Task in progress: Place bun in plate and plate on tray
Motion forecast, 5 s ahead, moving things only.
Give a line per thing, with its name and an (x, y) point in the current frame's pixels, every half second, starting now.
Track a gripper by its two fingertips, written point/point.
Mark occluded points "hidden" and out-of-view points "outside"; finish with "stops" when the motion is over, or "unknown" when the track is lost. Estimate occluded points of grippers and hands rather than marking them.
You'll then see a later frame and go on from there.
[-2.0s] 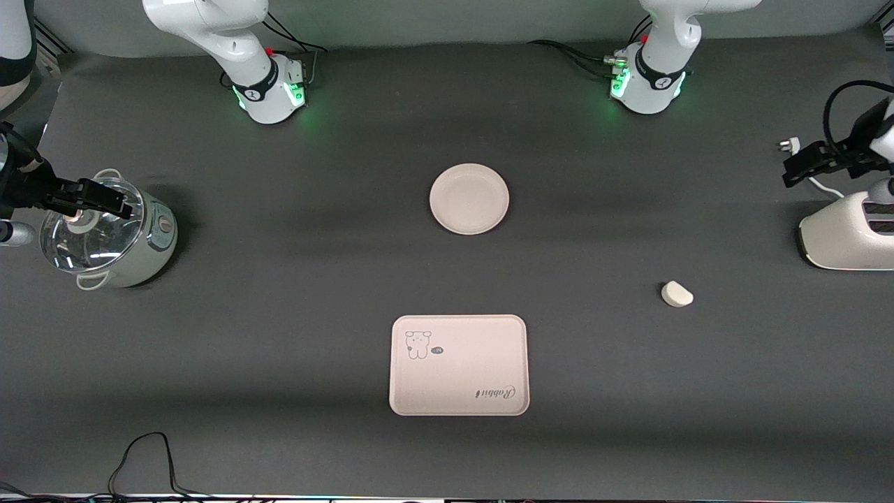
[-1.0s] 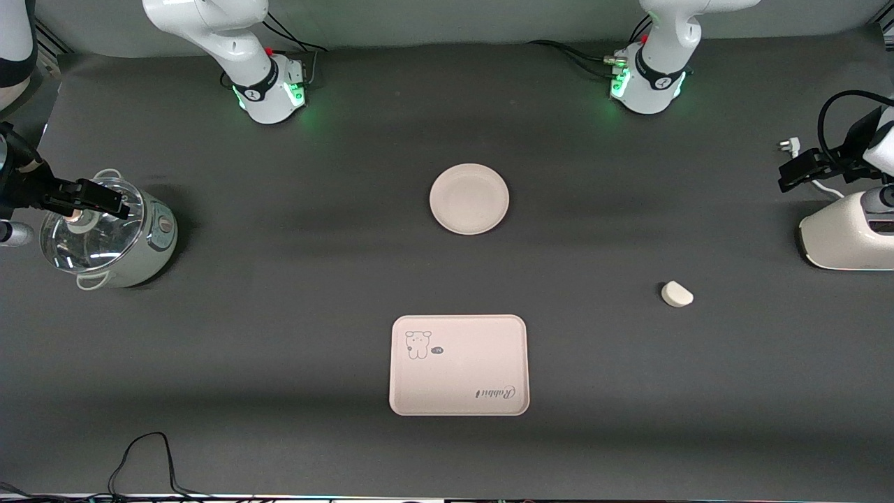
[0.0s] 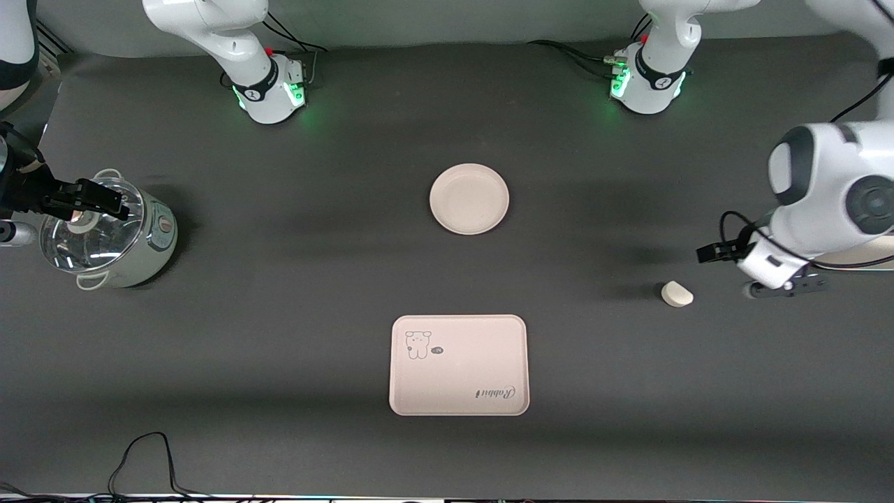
small white bun: (676, 293) (676, 293) (676, 293) (683, 292) (730, 281) (774, 240) hidden hidden hidden hidden hidden
robot's left gripper: (704, 258)/(747, 252) (665, 283)/(702, 278) (654, 298)/(688, 291) (670, 297)/(683, 294) (698, 292)/(704, 291) (772, 233)/(782, 231) (722, 204)/(734, 202) (520, 175)/(530, 173) (477, 197)/(485, 195) (468, 202)/(475, 200) (453, 207)/(482, 199)

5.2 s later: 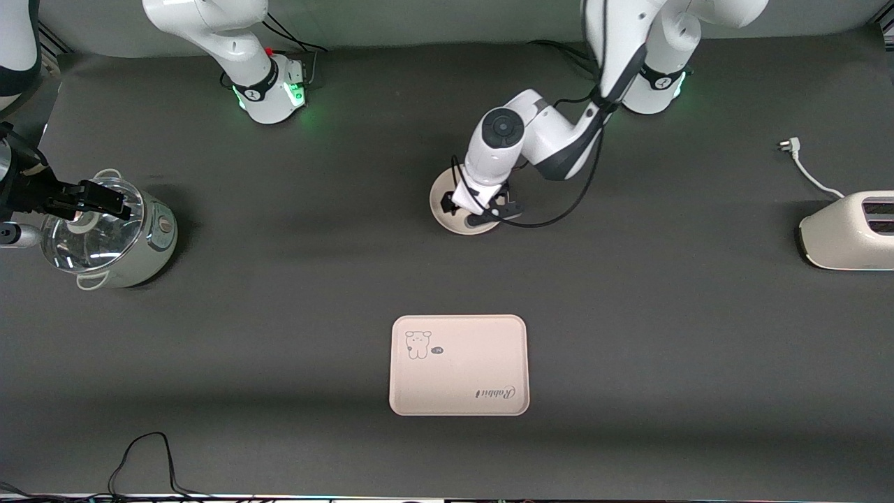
robot's left gripper: (454, 211)/(487, 201) (573, 226)/(613, 209) (720, 236)/(764, 218) (758, 222)/(808, 209) (759, 214)/(813, 201) (759, 204)/(812, 192) stops
robot's right gripper: (76, 215)/(127, 215) (112, 215)/(165, 210) (227, 203)/(278, 196) (365, 160)/(412, 156) (392, 152)/(435, 147) (398, 168)/(436, 164) (411, 194)/(446, 190) (416, 204)/(448, 201) (416, 205)/(446, 203) (429, 207)/(434, 206) (432, 207)/(434, 207)

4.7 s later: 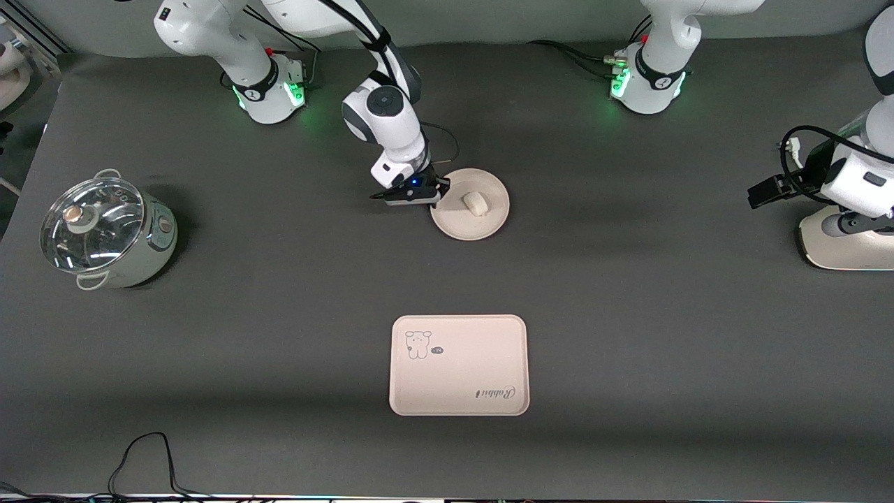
small white bun: (476, 204) (475, 210) (475, 193) (472, 203) (472, 270) (470, 331) (462, 356) stops
round pale plate: (469, 204) (468, 210) (468, 193) (464, 203) (464, 270) (462, 332) (455, 356) stops
robot's right gripper: (430, 207)/(433, 206) (430, 208)/(432, 208) (422, 197)/(424, 197) (418, 199)/(420, 199) (417, 274)/(419, 274) (413, 336)/(415, 336) (411, 352)/(412, 352) (409, 354)/(412, 355) (395, 345)/(423, 347) (297, 306)/(341, 308) (149, 225)/(198, 220)

